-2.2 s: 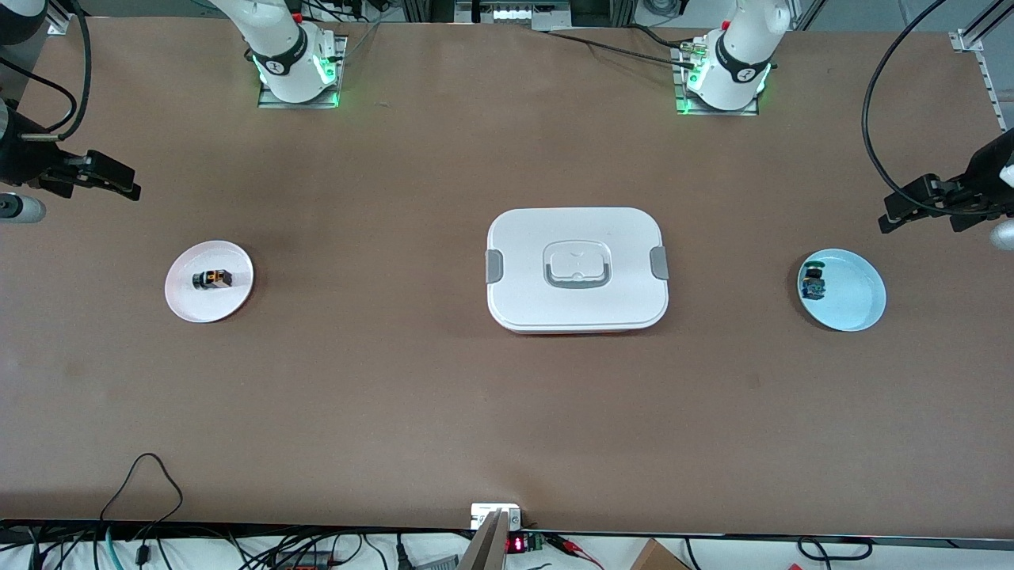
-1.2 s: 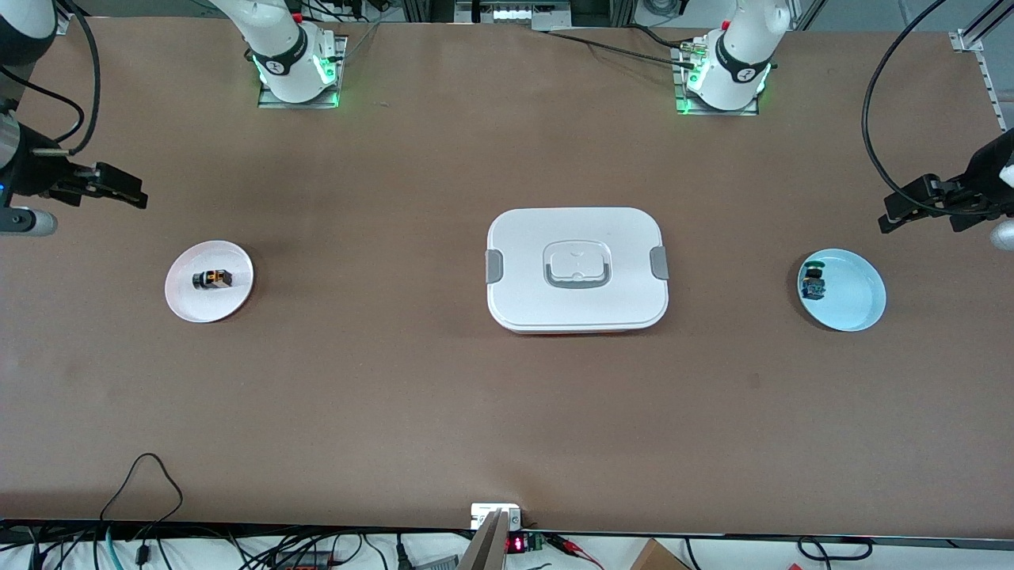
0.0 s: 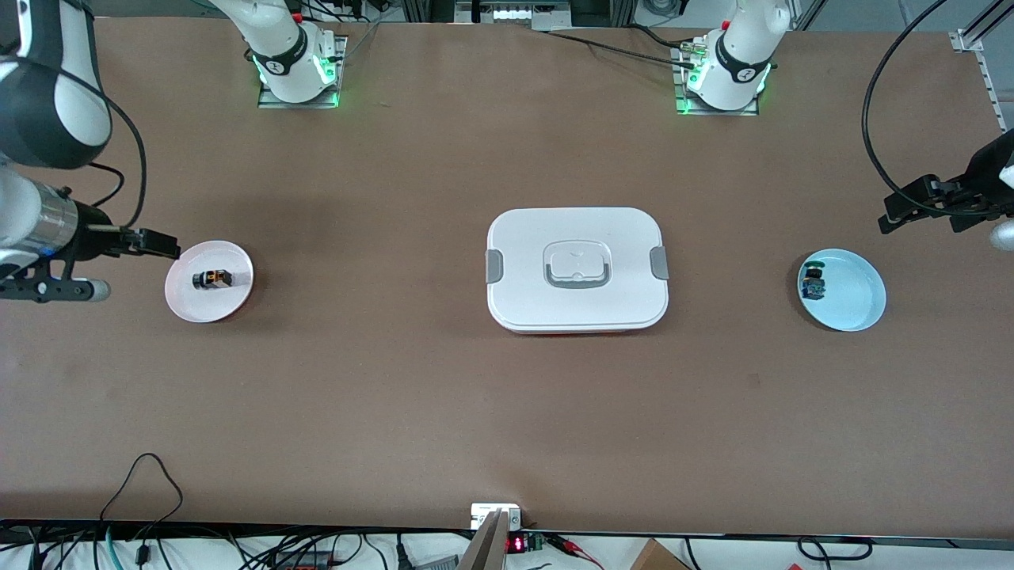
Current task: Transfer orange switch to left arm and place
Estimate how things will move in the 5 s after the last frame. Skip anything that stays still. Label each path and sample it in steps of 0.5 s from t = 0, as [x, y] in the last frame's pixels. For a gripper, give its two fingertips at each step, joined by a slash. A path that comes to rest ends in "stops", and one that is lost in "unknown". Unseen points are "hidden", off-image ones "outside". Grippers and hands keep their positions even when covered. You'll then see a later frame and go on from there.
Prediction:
robot's right gripper: [121, 252]/[175, 254] [149, 284]/[198, 286] [160, 290]/[205, 289] [171, 279]/[214, 277] [181, 278]/[222, 274] [189, 279]/[229, 273] [193, 283]/[233, 273] [193, 283]/[232, 273] [196, 281]/[225, 274] [192, 280]/[222, 272] [183, 283]/[215, 271]

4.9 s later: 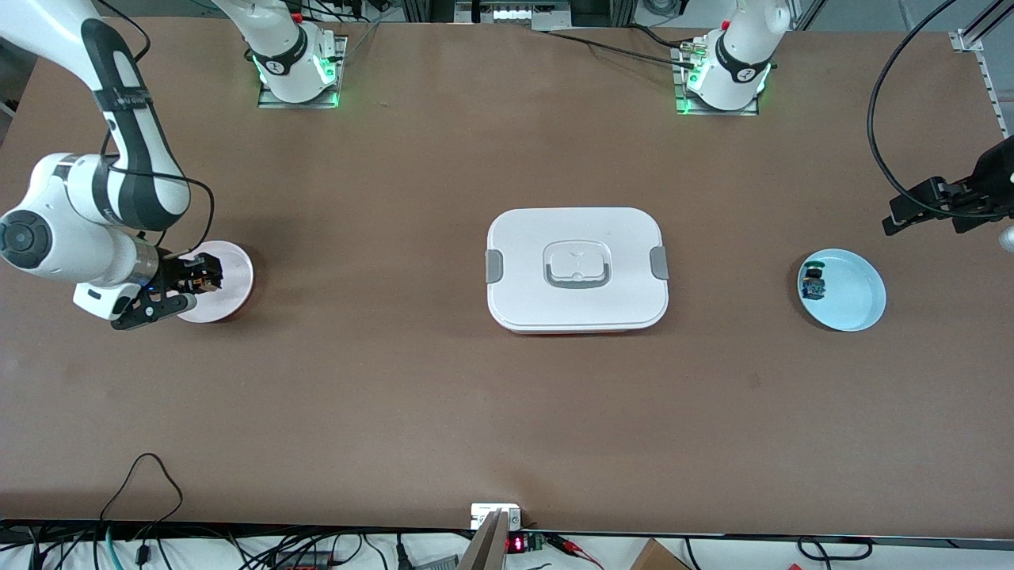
orange and black switch: [203, 279] [217, 255] [308, 225] [395, 192] [500, 153] [558, 160] [576, 152] [591, 149] stops
robot's left gripper: [888, 229]/[952, 228] [889, 229]/[953, 228] [876, 227]/[935, 228] [884, 227]/[930, 232] [830, 195]/[846, 210] [742, 162]/[738, 176] [658, 130]/[661, 141] [603, 129]/[612, 140] [591, 131]/[598, 140] [584, 136]/[587, 140] [583, 136]/[587, 140]
robot's right gripper: [184, 286]/[216, 275] [196, 270]/[229, 254] [299, 239]/[326, 208] [393, 218]/[408, 172] [503, 184]/[512, 133] [567, 190]/[573, 139] [583, 186]/[588, 133] [602, 180]/[605, 127] [604, 180]/[608, 127] [609, 175]/[612, 121] [604, 181]/[609, 115]

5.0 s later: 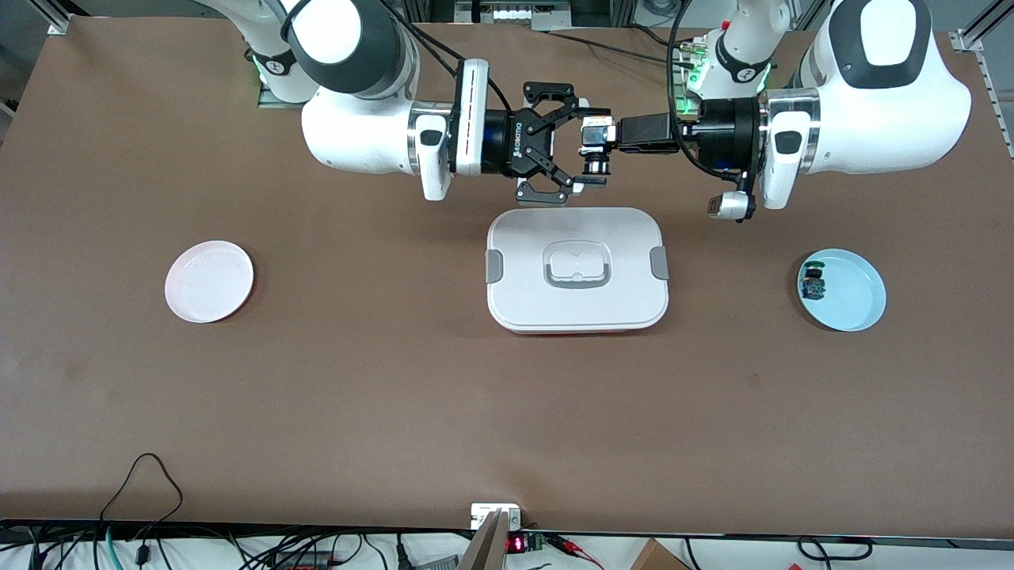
orange and black switch: [596, 146] [619, 152] [700, 170] [821, 207] [867, 253] [866, 274] [857, 288] stops
robot's left gripper: [583, 136]/[587, 140] [593, 139]/[597, 143] [677, 158]/[685, 160] [807, 199]/[825, 198] [867, 252]/[885, 252] [853, 275]/[870, 277] [849, 285]/[865, 287] [846, 291]/[876, 295] [867, 309]/[921, 315] [919, 293]/[989, 294] [917, 285]/[993, 288]
robot's right gripper: [606, 179]/[610, 117] [598, 187]/[603, 116] [535, 230]/[541, 157] [451, 247]/[446, 180] [378, 253]/[376, 199] [307, 252]/[328, 221] [197, 229]/[242, 214] [103, 212]/[164, 208] [80, 211]/[140, 215] [88, 199]/[146, 203] [91, 207]/[150, 209]

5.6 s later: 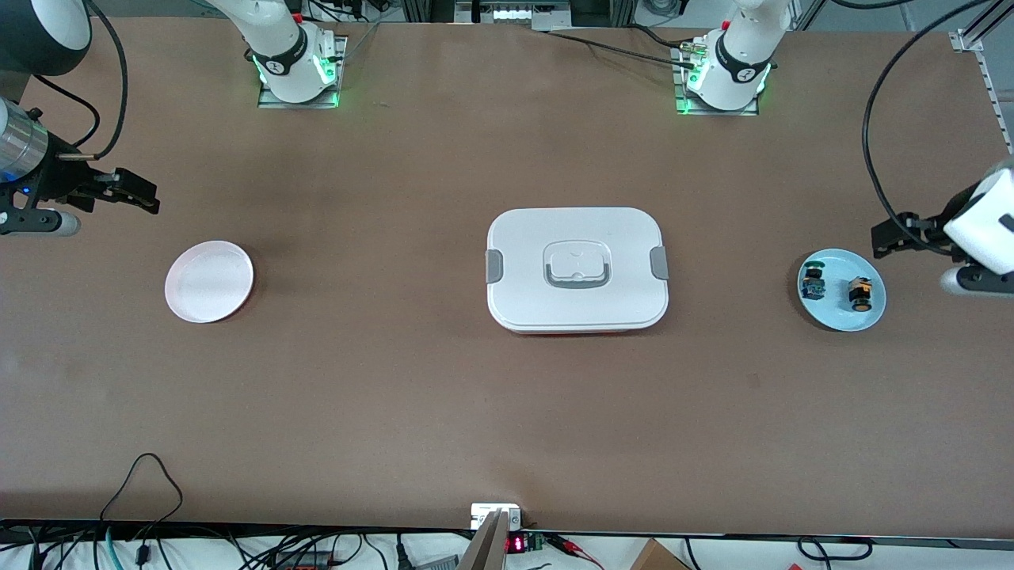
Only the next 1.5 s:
robot's left gripper: [878, 250]/[950, 253] [887, 216]/[953, 218] [863, 204]/[927, 208] [868, 202]/[932, 206]

